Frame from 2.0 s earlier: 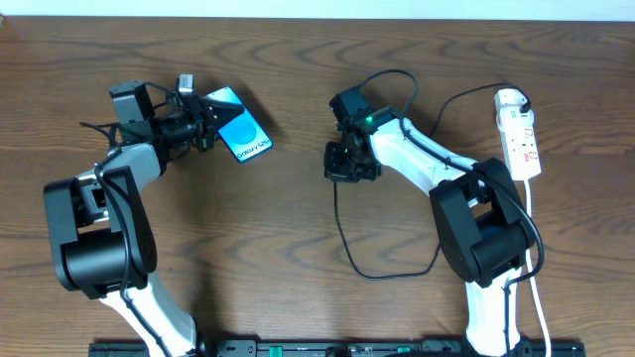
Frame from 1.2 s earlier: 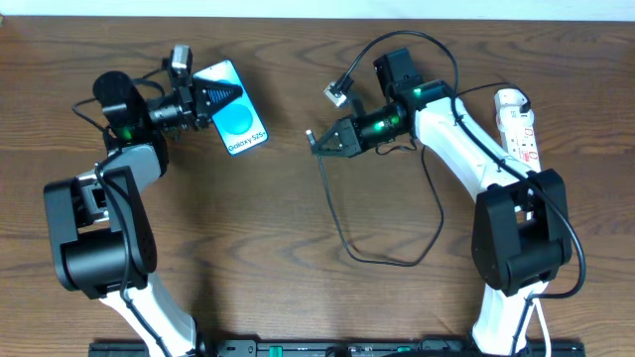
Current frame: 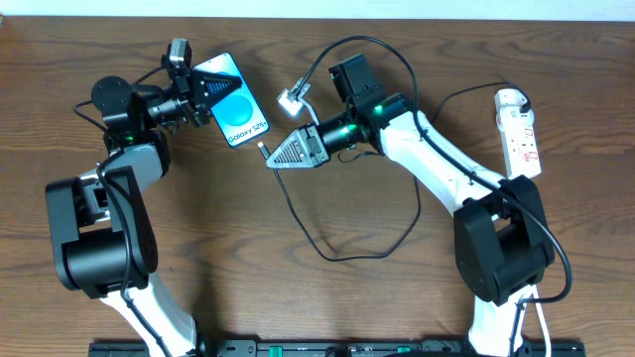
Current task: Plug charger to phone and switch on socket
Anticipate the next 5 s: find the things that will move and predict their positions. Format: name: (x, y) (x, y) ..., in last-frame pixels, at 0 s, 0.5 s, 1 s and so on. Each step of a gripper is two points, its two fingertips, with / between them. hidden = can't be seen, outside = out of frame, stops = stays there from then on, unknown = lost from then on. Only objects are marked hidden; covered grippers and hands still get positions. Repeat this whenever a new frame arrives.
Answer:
robot's left gripper: (242, 88)/(242, 87) (241, 86)/(241, 85) (252, 87)/(251, 86) (251, 87)/(251, 86) (251, 88)/(251, 87) (247, 87)/(247, 86) (248, 87)/(247, 86) (252, 88)/(252, 87) stops
robot's right gripper: (266, 165)/(266, 165) (265, 164)/(265, 164) (265, 162)/(265, 162) (265, 161)/(265, 161) (267, 157)/(267, 157) (269, 163)/(269, 163) (268, 161)/(268, 161) (268, 161)/(268, 161) (268, 161)/(268, 161) (263, 153)/(263, 153) (262, 151)/(262, 151)

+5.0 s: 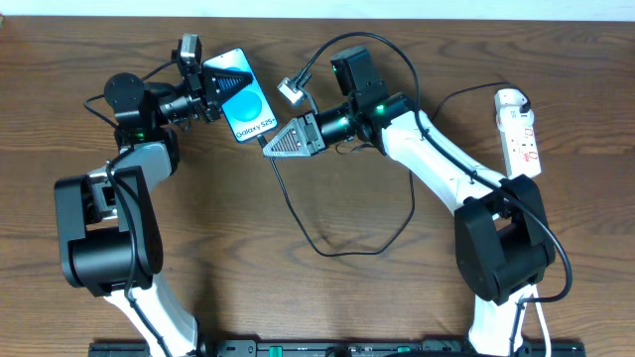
blue-screen smartphone: (240, 95) (241, 97) (243, 103) (252, 122) (273, 140) (278, 153) (277, 157) (276, 156) (273, 156) (273, 160) (272, 161)
black charging cable: (380, 176) (378, 176) (379, 180) (383, 188) (397, 197) (403, 201) stops
robot's left gripper: (254, 85)/(254, 84) (257, 84)/(256, 84) (260, 95)/(260, 95) (264, 116)/(264, 115) (287, 129)/(287, 129) (284, 144)/(284, 144) (285, 146)/(286, 145) (281, 144)/(282, 143) (279, 146)/(282, 143) (278, 151)/(284, 144) (278, 152)/(288, 138)
robot's right gripper: (262, 151)/(262, 151) (261, 148)/(261, 148) (264, 149)/(272, 150) (298, 123)/(309, 126) (310, 124)/(324, 127) (311, 126)/(325, 128) stops

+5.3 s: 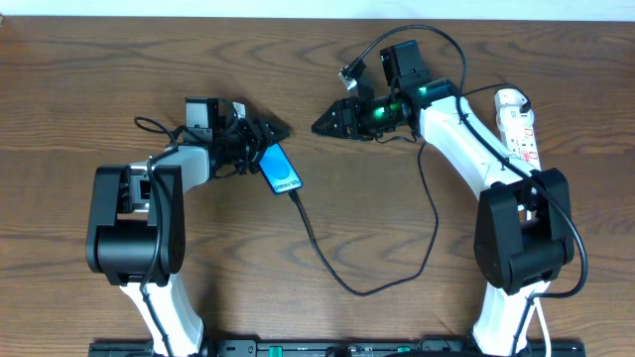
robot's left gripper: (277, 152)/(289, 135) (269, 153)/(281, 131) (270, 158)/(280, 130) (268, 155)/(283, 135) (261, 153)/(280, 142) (249, 159)/(266, 147) (240, 161)/(256, 147) (212, 155)/(228, 139) (192, 123)/(212, 110) (187, 126)/(217, 107) (187, 126)/(217, 107)
robot's right gripper: (312, 129)/(326, 132) (312, 129)/(326, 132) (312, 129)/(327, 132) (312, 129)/(327, 132) (312, 129)/(327, 132) (312, 130)/(327, 132) (313, 130)/(328, 132) (323, 132)/(332, 133) (365, 118)/(378, 117) (488, 103)/(499, 107) (549, 128)/(549, 128)

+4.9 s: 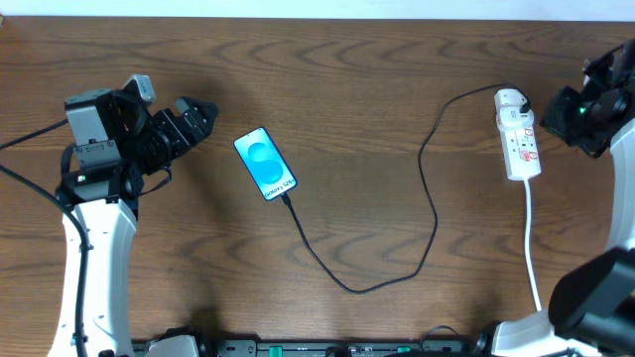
robot's right gripper: (549, 123)/(550, 123) (544, 126)/(544, 126) (539, 134)/(539, 134) (538, 129)/(538, 129) (533, 133)/(533, 133) (531, 133)/(531, 133) (532, 131)/(532, 131) (529, 131)/(529, 131) (526, 132)/(526, 132) (524, 134)/(524, 134) (543, 125)/(543, 125)

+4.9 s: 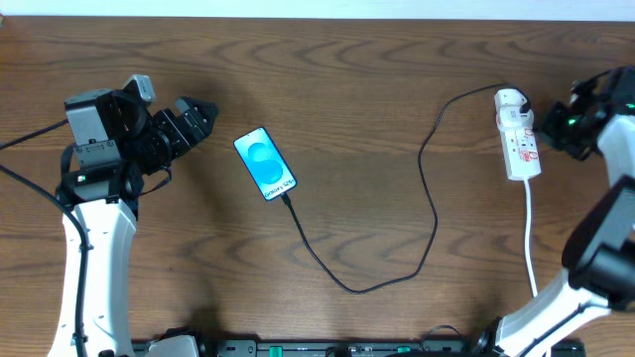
robot's right gripper: (534, 131)/(534, 131) (538, 99)/(538, 99) (473, 104)/(475, 104) (499, 134)/(568, 128) (511, 160)/(585, 153) (508, 132)/(580, 131) (486, 176)/(548, 178) (473, 198)/(528, 202) stops

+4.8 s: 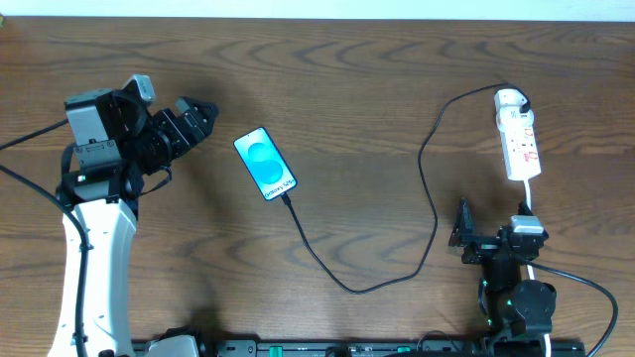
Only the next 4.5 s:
robot's left gripper: (186, 126)/(217, 107) (186, 128)/(217, 109) (166, 136)/(210, 125) (158, 171)/(211, 175) (159, 190)/(211, 195) (157, 197)/(210, 201) (152, 201)/(206, 204) stops

